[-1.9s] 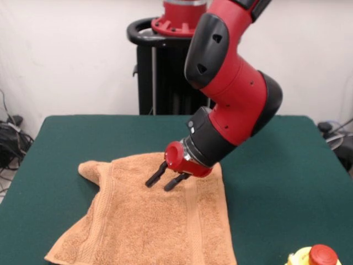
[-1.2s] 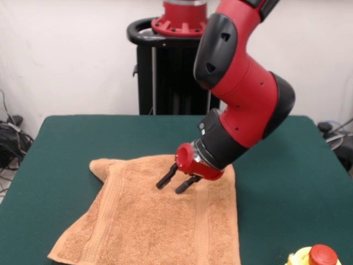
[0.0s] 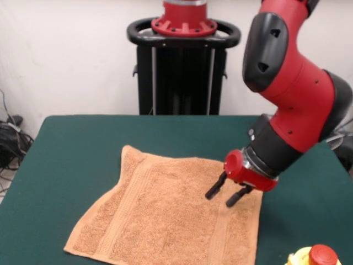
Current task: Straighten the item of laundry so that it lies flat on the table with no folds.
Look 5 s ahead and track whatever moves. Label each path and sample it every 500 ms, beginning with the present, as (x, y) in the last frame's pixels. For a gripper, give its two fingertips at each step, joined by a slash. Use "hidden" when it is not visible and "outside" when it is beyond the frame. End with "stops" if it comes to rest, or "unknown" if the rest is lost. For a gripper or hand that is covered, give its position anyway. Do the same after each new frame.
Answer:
gripper: (226, 203)/(212, 198) (239, 213)/(225, 208) (230, 214)/(214, 208) (178, 221)/(161, 214) (164, 215)/(148, 208) (165, 216)/(150, 209) (166, 215)/(150, 208) (166, 215)/(151, 207) stops

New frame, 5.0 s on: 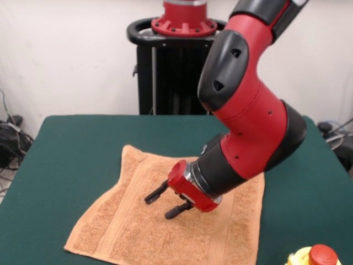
orange towel: (178, 214) (178, 214) (178, 214) (179, 214) (180, 214) (180, 214) (182, 214) (193, 217) (204, 220) (212, 224) (217, 227)
gripper: (166, 215)/(152, 205) (167, 215)/(154, 204) (168, 214)/(154, 203) (169, 214)/(156, 203) (171, 214)/(157, 203) (171, 214)/(158, 202) (173, 214)/(160, 202) (181, 216)/(168, 203) (198, 220)/(185, 206) (208, 224)/(195, 211) (220, 232)/(204, 219)

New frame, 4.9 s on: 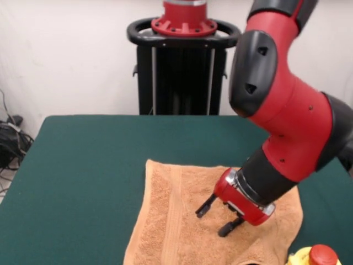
gripper: (217, 230)/(202, 217) (232, 231)/(214, 219) (209, 193)/(193, 183) (169, 162)/(154, 153) (163, 173)/(148, 164) (163, 178)/(148, 169) (162, 178)/(148, 170) (161, 179)/(146, 171) stops

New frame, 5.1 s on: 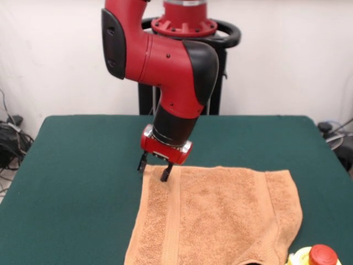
orange towel: (215, 227) (215, 227) (215, 227) (214, 227) (210, 226) (194, 220) (188, 218) (187, 218) (185, 216) (161, 202) (143, 192)
gripper: (161, 179)/(146, 172) (161, 179)/(145, 172) (161, 179)/(145, 173) (161, 179)/(145, 173) (159, 180)/(143, 174) (135, 181)/(118, 176) (122, 179)/(105, 176) (122, 179)/(105, 176) (119, 178)/(102, 174) (101, 167)/(84, 164) (85, 155)/(69, 151)

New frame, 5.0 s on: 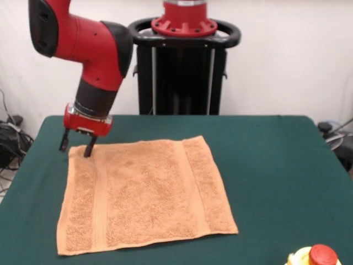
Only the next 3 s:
gripper: (85, 155)/(69, 151) (85, 156)/(69, 152) (92, 152)/(76, 149) (105, 148)/(89, 144) (112, 156)/(96, 153) (109, 159)/(93, 156) (108, 160)/(93, 158)

